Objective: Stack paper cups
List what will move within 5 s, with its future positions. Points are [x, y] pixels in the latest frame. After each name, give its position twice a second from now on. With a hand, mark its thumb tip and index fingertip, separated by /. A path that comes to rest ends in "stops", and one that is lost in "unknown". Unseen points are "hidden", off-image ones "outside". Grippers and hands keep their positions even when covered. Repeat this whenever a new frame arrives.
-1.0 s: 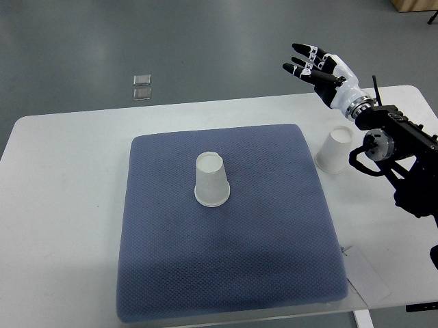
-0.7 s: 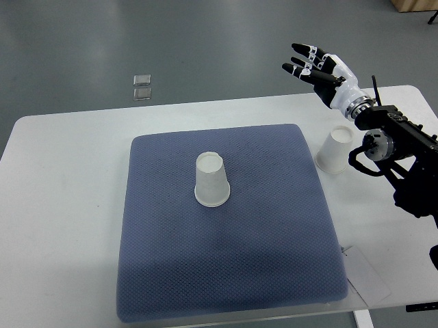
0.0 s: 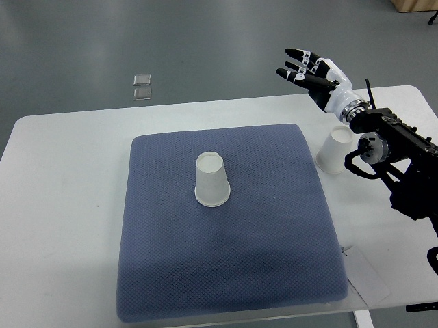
white paper cup: [334, 150] [334, 150] [334, 150] [334, 150] [334, 150] [334, 150] [334, 149] [335, 149] [332, 140] [312, 118] [240, 111]
robot hand: [276, 71]/[285, 51] [271, 80]/[279, 59] [273, 87]/[281, 67] [301, 113]/[300, 90] [328, 140]/[319, 114] [341, 149]/[329, 124] [343, 150]/[331, 125] [345, 153]/[332, 129] [341, 145]/[329, 120] [322, 122]/[308, 98] [254, 113]/[230, 88]

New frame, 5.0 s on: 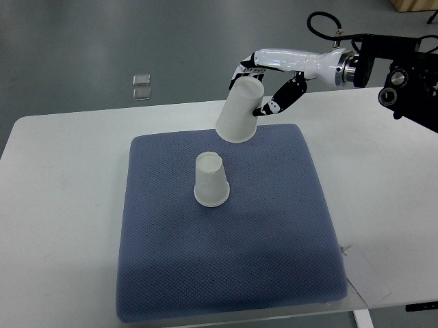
white paper cup: [240, 111] [208, 135] [214, 142] [212, 150] [212, 156] [211, 160] [210, 161] [209, 164] [210, 171] [211, 176] [211, 176]
robot hand: [254, 113]/[230, 88] [223, 137]/[196, 114] [227, 143]/[200, 123] [224, 151]/[196, 131] [226, 158]/[197, 138] [226, 163]/[196, 143] [224, 165]/[194, 145] [223, 166]/[193, 146] [227, 164]/[199, 143] [232, 146]/[209, 122] [248, 106]/[235, 79]

